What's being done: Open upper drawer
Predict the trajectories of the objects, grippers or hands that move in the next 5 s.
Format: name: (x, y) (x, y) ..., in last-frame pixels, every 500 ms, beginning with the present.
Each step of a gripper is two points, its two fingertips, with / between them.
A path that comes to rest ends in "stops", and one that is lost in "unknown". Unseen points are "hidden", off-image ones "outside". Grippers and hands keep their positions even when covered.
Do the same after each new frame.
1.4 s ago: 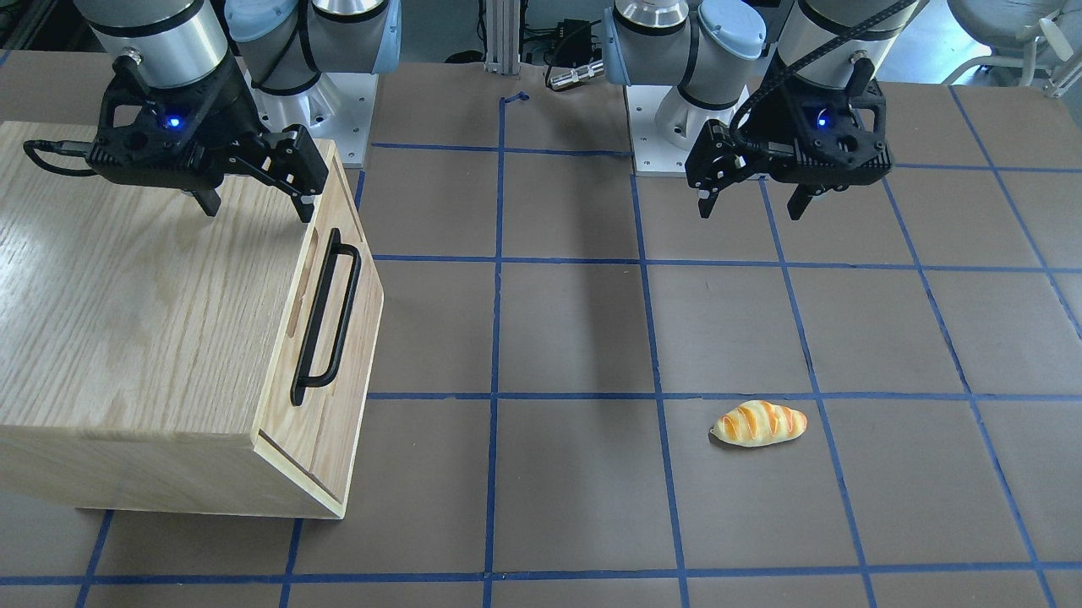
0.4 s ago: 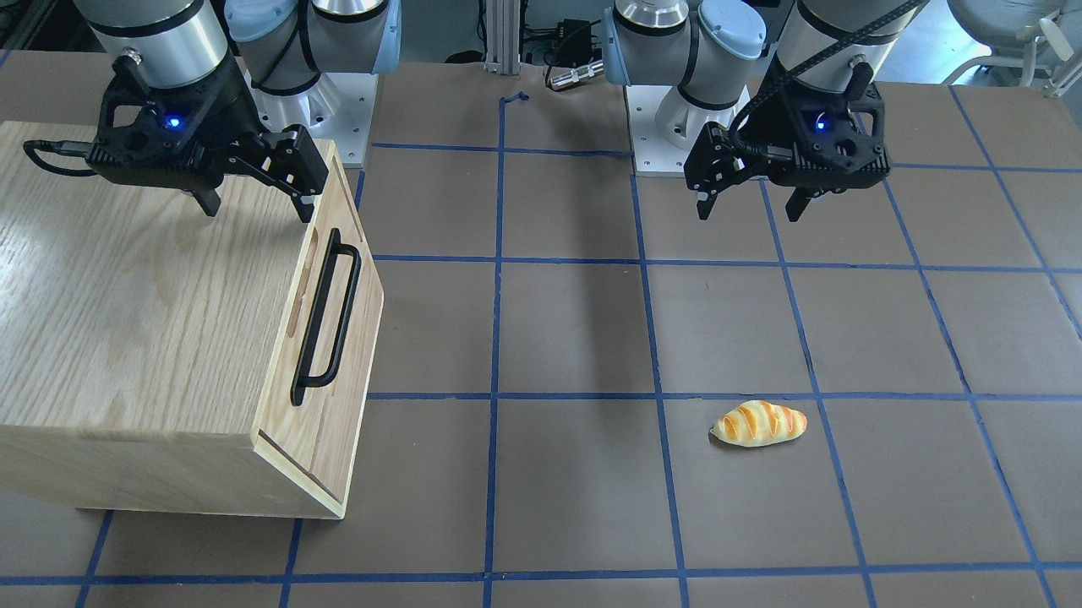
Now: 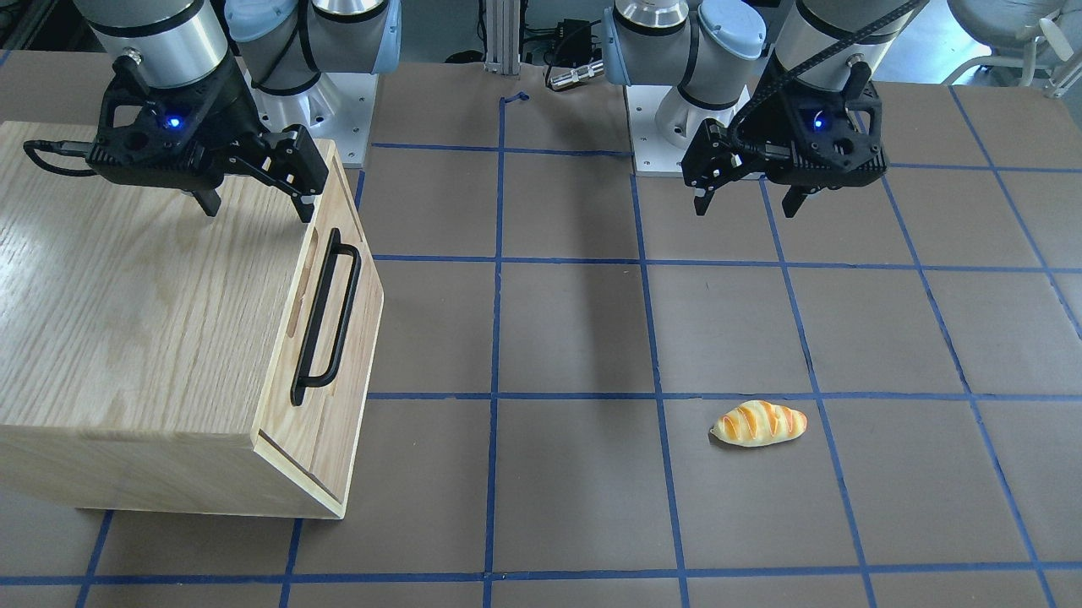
robot's left gripper: (781, 212)/(701, 211) (779, 223)/(700, 221) (718, 256)/(639, 249) (618, 290)/(539, 281) (514, 294)/(438, 286) (463, 302)/(387, 299) (430, 303)/(353, 303) (416, 308)/(340, 309) stops

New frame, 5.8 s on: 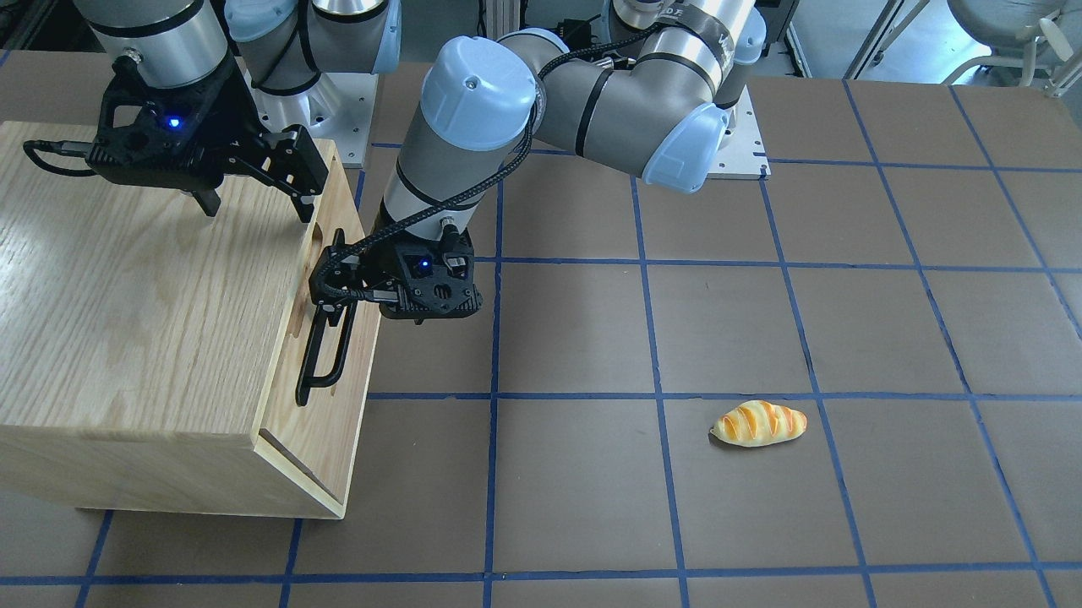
wooden upper drawer with black handle: (313, 321) (313, 321) (312, 321) (312, 321) (312, 321) (316, 321) (320, 321) (335, 321) (346, 322) (358, 323) (373, 326)
robot's left gripper: (412, 317)/(335, 319) (416, 320)/(338, 323) (412, 317)/(335, 320) (405, 313)/(329, 315) (408, 319)/(332, 322) (417, 326)/(341, 329) (427, 329)/(351, 333) (458, 335)/(383, 343) (476, 341)/(402, 351) (507, 350)/(433, 363) (538, 359)/(465, 374)

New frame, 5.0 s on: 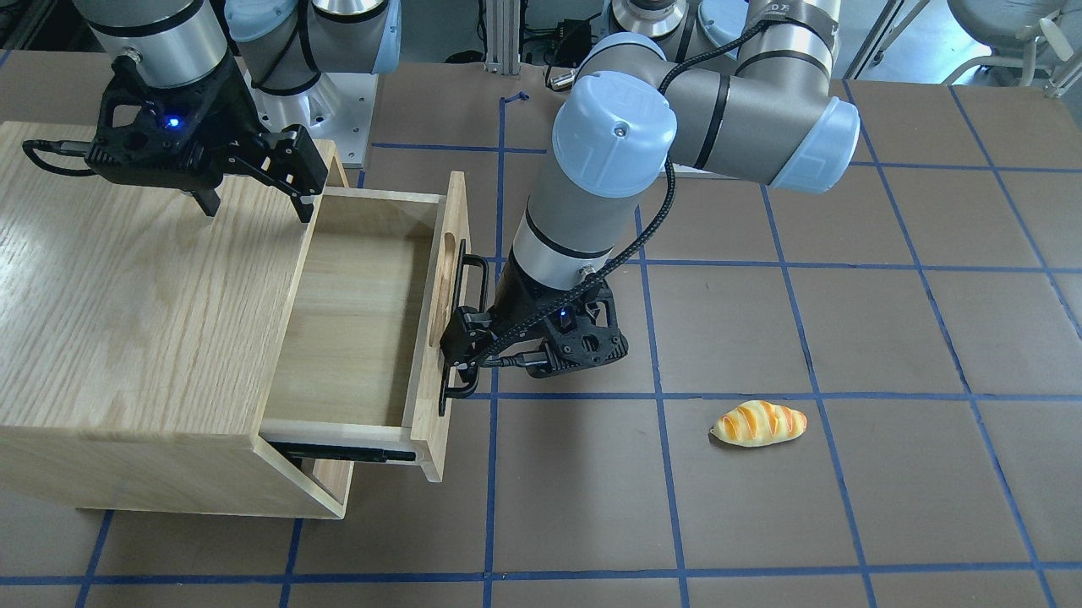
wooden upper drawer with black handle: (374, 326) (385, 328) (389, 329) stops
robot's left gripper: (538, 359)/(465, 374) (558, 361)/(486, 378) (575, 364)/(505, 384) (579, 366)/(510, 386) (582, 366)/(513, 387) (592, 361)/(524, 383) (591, 351)/(524, 376) (583, 343)/(516, 368) (603, 334)/(530, 355) (702, 312)/(622, 320) (799, 260)/(716, 266)

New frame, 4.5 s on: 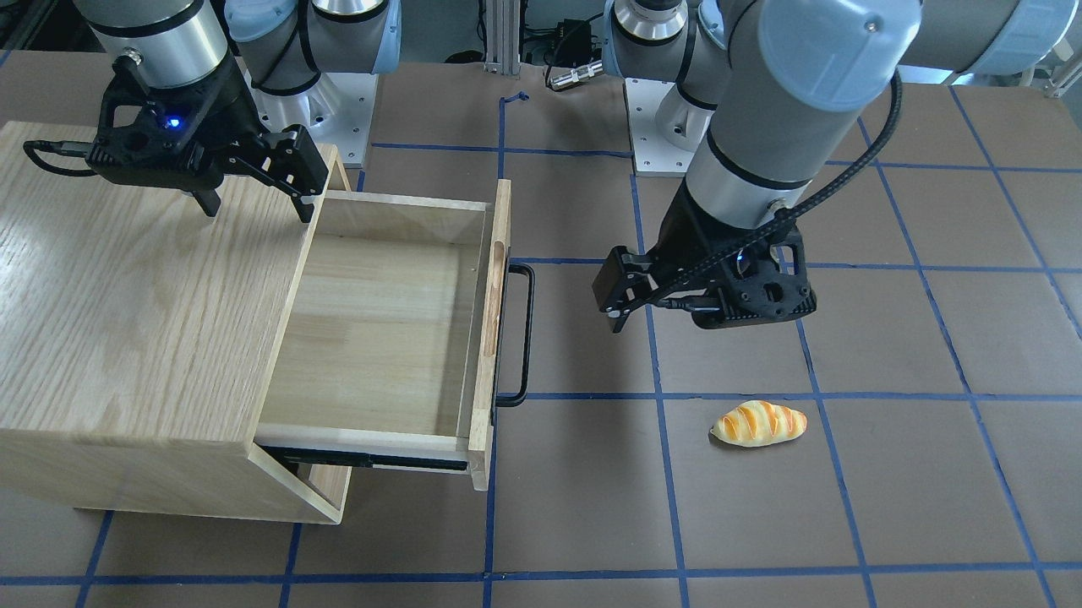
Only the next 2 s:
robot's left gripper: (694, 314)/(614, 324) (792, 263)/(710, 269) (853, 238)/(766, 238) (831, 232)/(746, 227) (818, 237)/(736, 235)

